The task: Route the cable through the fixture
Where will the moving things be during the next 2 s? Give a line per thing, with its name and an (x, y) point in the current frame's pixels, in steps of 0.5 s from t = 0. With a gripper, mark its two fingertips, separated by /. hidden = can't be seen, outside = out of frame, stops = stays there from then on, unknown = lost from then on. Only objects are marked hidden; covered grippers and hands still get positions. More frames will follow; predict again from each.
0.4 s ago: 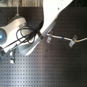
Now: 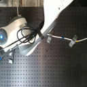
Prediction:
white cable with colored bands: (43, 34) (43, 36) (42, 37) (43, 36) (43, 36)
robot's right gripper: (20, 40)/(21, 40) (19, 40)/(20, 39) (18, 38)/(19, 38) (21, 37)/(22, 38) (22, 33)/(22, 33)

